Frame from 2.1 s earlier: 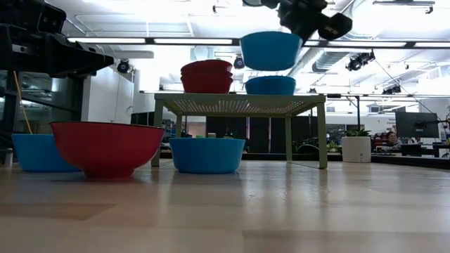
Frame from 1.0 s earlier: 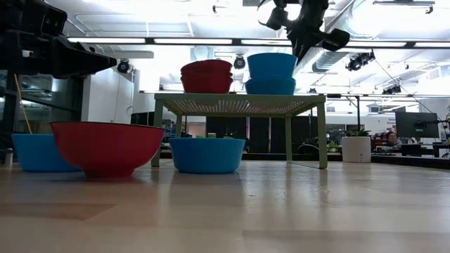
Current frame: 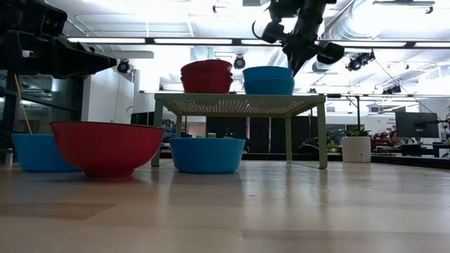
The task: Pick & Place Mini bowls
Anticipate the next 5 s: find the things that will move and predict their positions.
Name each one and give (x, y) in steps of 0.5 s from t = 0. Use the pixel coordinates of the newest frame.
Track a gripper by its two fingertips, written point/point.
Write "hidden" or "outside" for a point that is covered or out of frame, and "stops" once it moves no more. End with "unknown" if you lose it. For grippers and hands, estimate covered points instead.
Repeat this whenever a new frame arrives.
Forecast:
blue bowl: (207, 155) (207, 155) (207, 155) (207, 155) (207, 155) (207, 155) (207, 155) (207, 155) (207, 155) (213, 155) (225, 152)
robot's right gripper: (290, 78)/(290, 78) (290, 78)/(291, 78) (286, 71)/(295, 74) (310, 45)/(318, 50) (326, 32)/(332, 39) (311, 62)/(324, 66) (240, 110)/(254, 115) (231, 119)/(232, 122) (226, 145)/(221, 145) (225, 146)/(223, 146) (234, 143)/(234, 143)

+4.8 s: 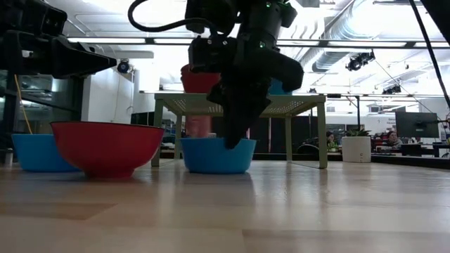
blue bowl: (218, 155) (248, 117) (289, 47) (291, 34) (276, 58) (269, 67) (268, 71) (267, 78) stops
robot's right gripper: (228, 147)/(228, 147) (259, 121)/(259, 121) (321, 0)/(321, 0) (299, 13)/(299, 13) (278, 46)/(278, 46) (275, 58)/(275, 58) (280, 63)/(280, 63) (279, 70)/(279, 70) (281, 70)/(279, 70) (285, 61)/(279, 62) (326, 32)/(316, 37)

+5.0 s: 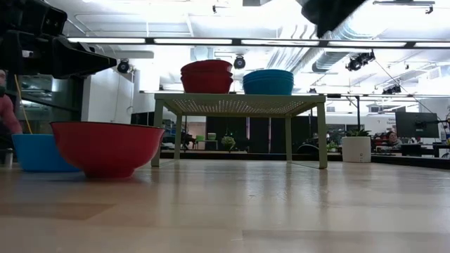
robot's left gripper: (116, 57)/(109, 57) (116, 57)/(109, 57) (116, 57)/(109, 57) (116, 57)/(109, 57) (116, 57)/(109, 57) (116, 57)/(109, 57) (116, 57)/(109, 57) (116, 57)/(109, 57) (117, 56)/(111, 56) (121, 51)/(117, 51) (123, 67)/(122, 68)
robot's right gripper: (326, 32)/(316, 37) (354, 41)/(346, 49) (358, 47)/(350, 57) (370, 43)/(360, 53) (365, 47)/(355, 57) (361, 53)/(352, 62) stops

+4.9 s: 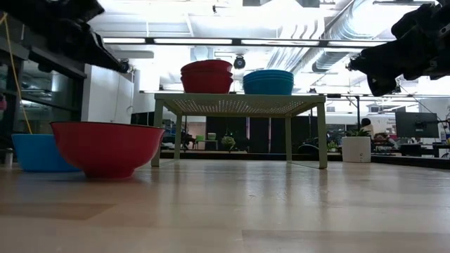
robot's left gripper: (125, 60)/(123, 61) (125, 94)/(125, 93) (111, 108)/(110, 106) (96, 126)/(99, 123) (92, 139)/(97, 137) (95, 142)/(98, 141) (96, 142)/(98, 141) (101, 138)/(103, 137) (97, 138)/(100, 137) stops

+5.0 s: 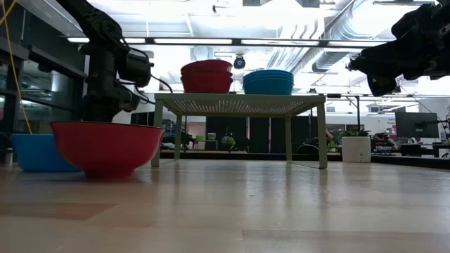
red bowl: hidden hidden hidden (114, 134) (115, 122) (125, 91) (142, 52) (174, 41) (193, 42) (202, 53) (205, 66)
robot's left gripper: (98, 137)/(102, 135) (95, 136)/(97, 135) (98, 136)/(98, 136) (100, 126)/(100, 126) (102, 110)/(102, 110) (109, 85)/(109, 85) (127, 48)/(127, 48) (161, 36)/(161, 36) (178, 44)/(178, 44) (189, 54)/(189, 54) (190, 60)/(190, 60)

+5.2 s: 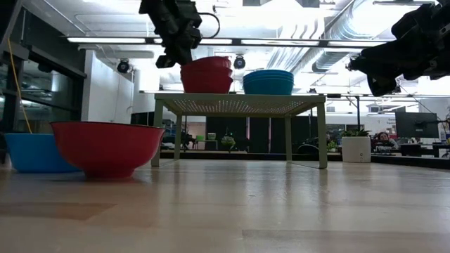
robot's left gripper: (191, 65)/(191, 65) (195, 68)/(197, 66) (196, 60)/(200, 55) (171, 48)/(174, 45) (152, 34)/(153, 30) (132, 28)/(125, 23) (111, 15)/(94, 10) (104, 45)/(65, 43) (90, 99)/(39, 96) (97, 121)/(49, 121) (89, 121)/(61, 121)

